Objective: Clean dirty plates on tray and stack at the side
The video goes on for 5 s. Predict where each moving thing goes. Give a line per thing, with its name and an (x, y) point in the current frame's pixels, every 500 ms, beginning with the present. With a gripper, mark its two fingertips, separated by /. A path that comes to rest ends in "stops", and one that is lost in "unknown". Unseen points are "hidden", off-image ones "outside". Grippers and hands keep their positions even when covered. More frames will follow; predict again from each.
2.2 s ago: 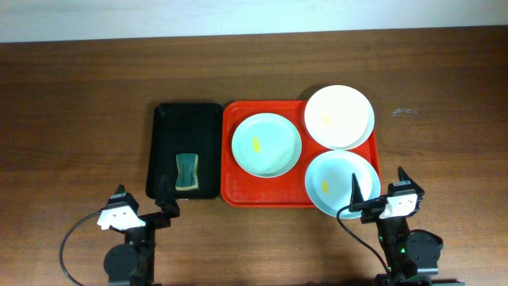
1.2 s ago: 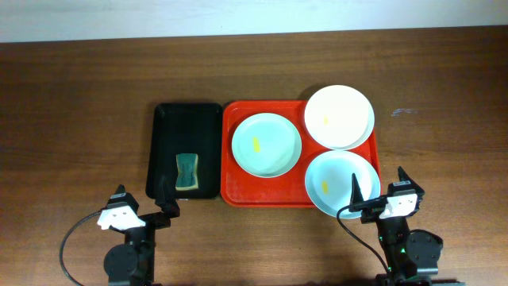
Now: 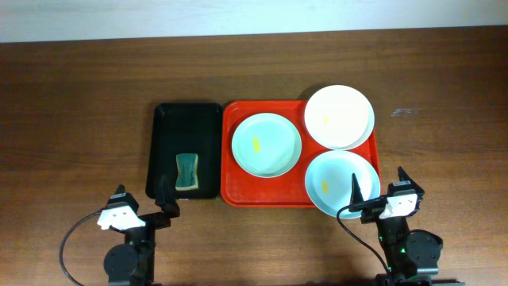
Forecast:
robot's left gripper: (123, 186)/(162, 177) (123, 186)/(162, 177) (123, 186)/(162, 177) (123, 186)/(162, 177) (123, 186)/(162, 177) (123, 186)/(162, 177) (123, 186)/(162, 177) (120, 188)/(159, 178) (118, 178)/(160, 168) (140, 163)/(172, 156) (149, 177)/(167, 173)

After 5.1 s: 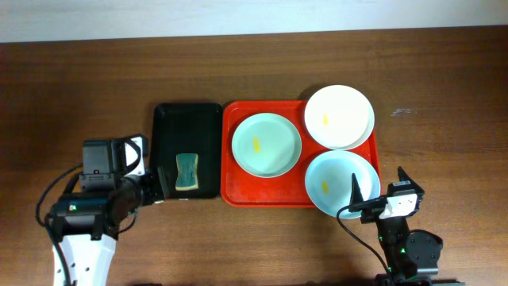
robot's left gripper: (149, 181)/(167, 177) (147, 171)/(167, 167) (174, 160)/(187, 158) (170, 157)/(193, 154) (168, 152)/(169, 151) (166, 149)/(171, 148) (164, 146)/(170, 145) (172, 150)/(182, 148) (180, 170)/(193, 168) (181, 173)/(194, 171) (182, 173)/(195, 171)

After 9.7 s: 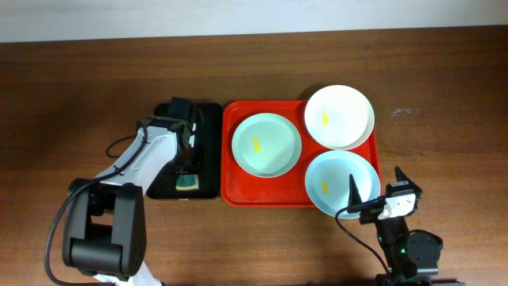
green and yellow sponge: (187, 172) (187, 172) (187, 172) (187, 172) (187, 172) (187, 172) (187, 172) (188, 171) (185, 165) (178, 145) (191, 129)
pale green plate: (267, 145) (267, 145) (267, 145) (267, 145) (267, 145) (267, 145) (267, 146) (267, 150) (265, 154) (259, 153) (257, 151)
robot's left gripper: (183, 171)/(198, 170) (184, 170)/(197, 169) (183, 171)/(193, 170) (186, 168)/(191, 168) (185, 168)/(192, 168) (185, 168)/(192, 167) (185, 168)/(192, 168) (185, 168)/(192, 167) (188, 168)/(188, 168) (172, 136)/(172, 136) (192, 123)/(192, 123)
robot's right gripper: (352, 176)/(393, 168) (349, 166)/(389, 158) (347, 125)/(382, 125) (298, 144)/(317, 142) (298, 142)/(307, 141) (295, 142)/(302, 141) (299, 139)/(301, 139) (298, 151)/(306, 150) (298, 149)/(298, 149) (291, 151)/(291, 151) (290, 149)/(291, 150)

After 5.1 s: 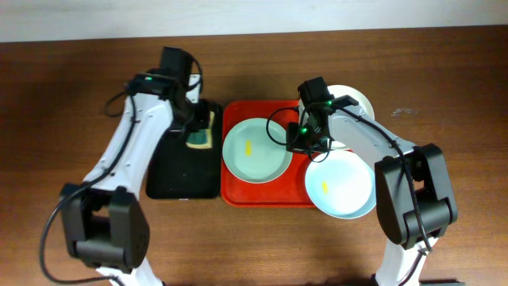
green and yellow sponge: (200, 130) (244, 141) (245, 146) (247, 149) (250, 151) (252, 154) (255, 155) (258, 156) (252, 154) (244, 150) (252, 149)
robot's left gripper: (203, 124)/(203, 124) (246, 133)/(246, 133) (247, 140)/(247, 140) (257, 141)/(257, 141) (247, 142)/(247, 142) (256, 150)/(256, 150) (244, 127)/(244, 127) (255, 148)/(255, 148) (256, 133)/(256, 133) (243, 141)/(243, 141) (262, 148)/(262, 148)

